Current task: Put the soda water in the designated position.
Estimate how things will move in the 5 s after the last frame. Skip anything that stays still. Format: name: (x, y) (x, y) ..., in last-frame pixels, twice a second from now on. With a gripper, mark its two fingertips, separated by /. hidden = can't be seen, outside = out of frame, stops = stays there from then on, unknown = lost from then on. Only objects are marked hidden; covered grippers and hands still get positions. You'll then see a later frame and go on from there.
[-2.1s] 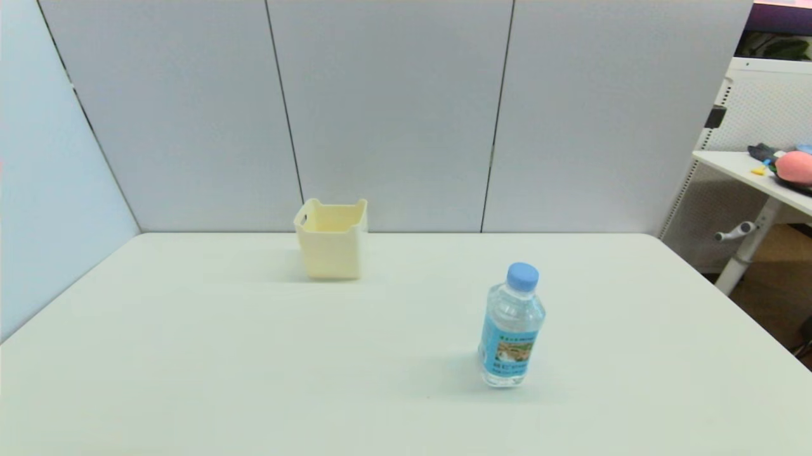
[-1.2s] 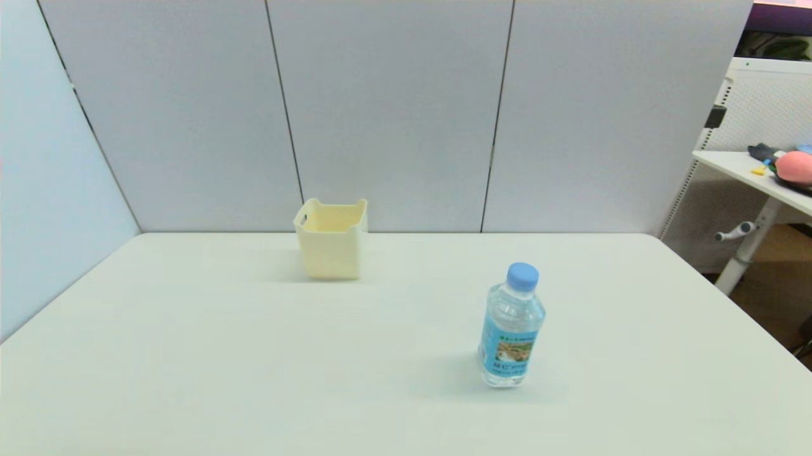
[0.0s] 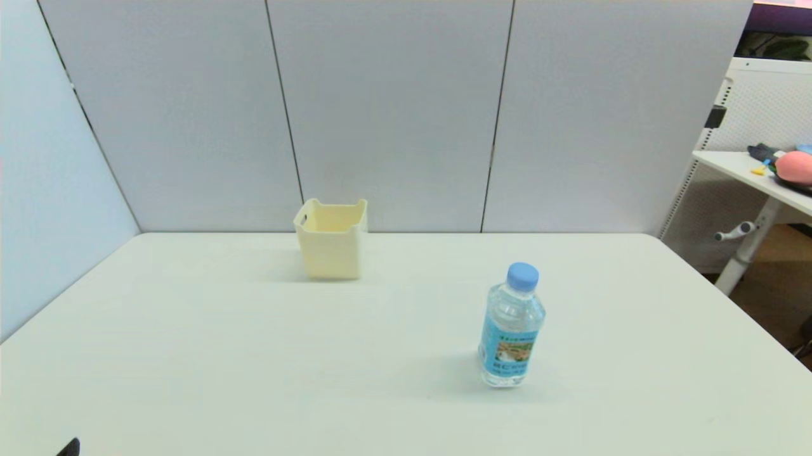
robot's left gripper: outside/(80, 445) (177, 233)/(242, 297) (354, 245)/(403, 314) (408, 248)/(456, 309) (442, 265)/(486, 330) (475, 282)/(517, 357) (497, 276)/(541, 343) (522, 280)/(568, 346) (529, 285)/(575, 351) (529, 282)/(575, 348) (538, 294)/(564, 329)

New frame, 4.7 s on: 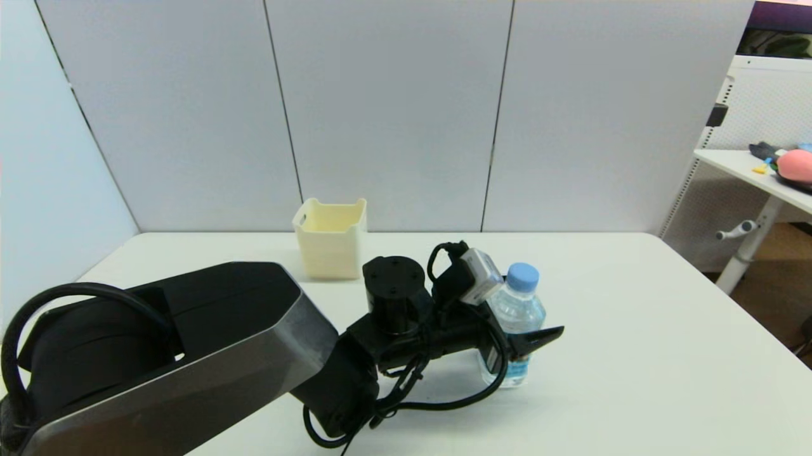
clear water bottle with blue cap and label: (511, 328) (519, 318) (513, 300) (455, 236) (367, 211) (280, 186) (224, 176) (246, 207) (254, 215) (259, 215) (262, 216)
robot's left gripper: (535, 286)/(569, 333) (540, 297)/(562, 328) (536, 278)/(559, 309) (473, 212)/(496, 235) (354, 142)/(378, 155) (250, 126)/(275, 132) (228, 154)/(251, 157) (251, 193)/(271, 196) (258, 197)/(277, 200) stops

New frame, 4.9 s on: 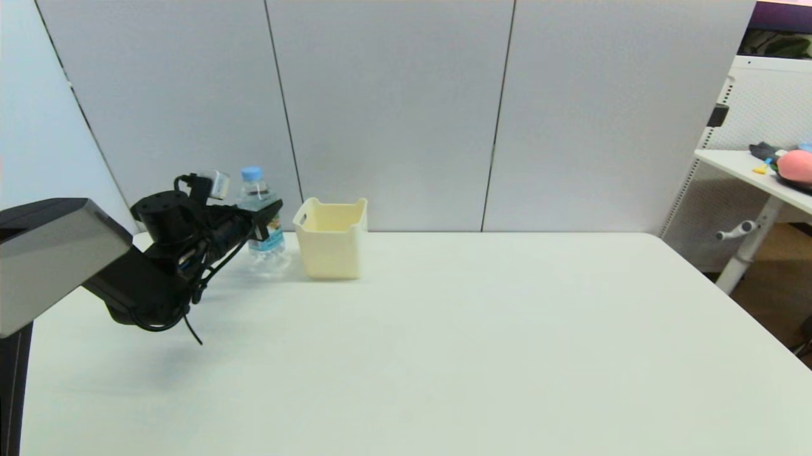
robot's left gripper: (263, 197)/(283, 200) (267, 198)/(286, 201) (269, 202)/(288, 205) (270, 205)/(289, 208) (270, 207)/(289, 211) (270, 208)/(288, 212) (269, 211)/(288, 215) (268, 208)/(287, 212) (263, 206)/(292, 212) (253, 193)/(290, 201) (195, 150)/(247, 159)

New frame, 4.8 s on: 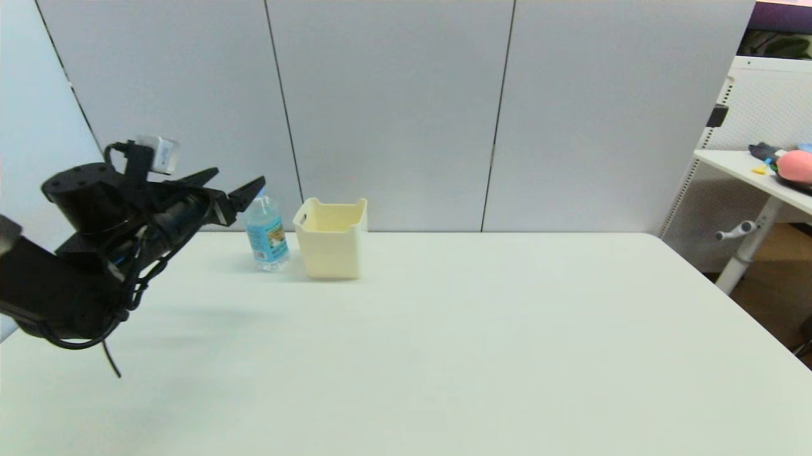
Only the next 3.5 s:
robot's left gripper: (224, 172)/(269, 180) (128, 112)/(195, 127) outside/(43, 182) outside/(37, 434) outside outside outside outside

